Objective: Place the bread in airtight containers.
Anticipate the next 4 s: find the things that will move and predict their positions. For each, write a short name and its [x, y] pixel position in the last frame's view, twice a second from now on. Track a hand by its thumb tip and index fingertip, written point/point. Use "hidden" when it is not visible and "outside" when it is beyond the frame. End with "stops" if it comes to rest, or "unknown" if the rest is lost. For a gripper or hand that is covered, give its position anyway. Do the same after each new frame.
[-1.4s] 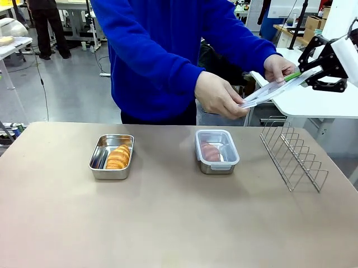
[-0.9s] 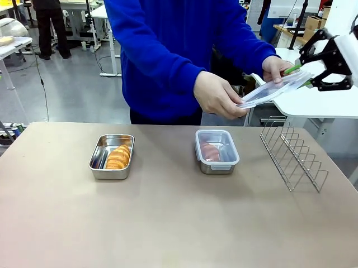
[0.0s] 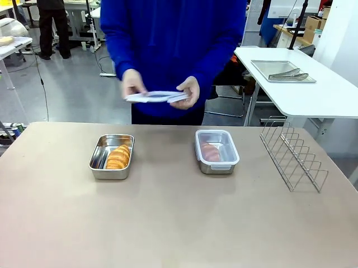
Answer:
clear plastic lid: [157, 97] [132, 126] [112, 150] stops
hand on the left: [147, 94]/[137, 100] [120, 123]/[104, 131] [98, 147]/[82, 155] [104, 139]/[94, 147] [112, 128]/[103, 139] [120, 117]/[115, 125] [125, 109]/[121, 113] [112, 123]/[107, 125] [114, 123]/[109, 125]
hand on the right: [178, 88]/[171, 103] [153, 120]/[154, 133] [132, 147]/[139, 157] [125, 153]/[132, 161] [110, 162]/[117, 170] [131, 140]/[136, 146] [173, 107]/[176, 110] [191, 115]/[192, 117] [192, 119]/[192, 123]

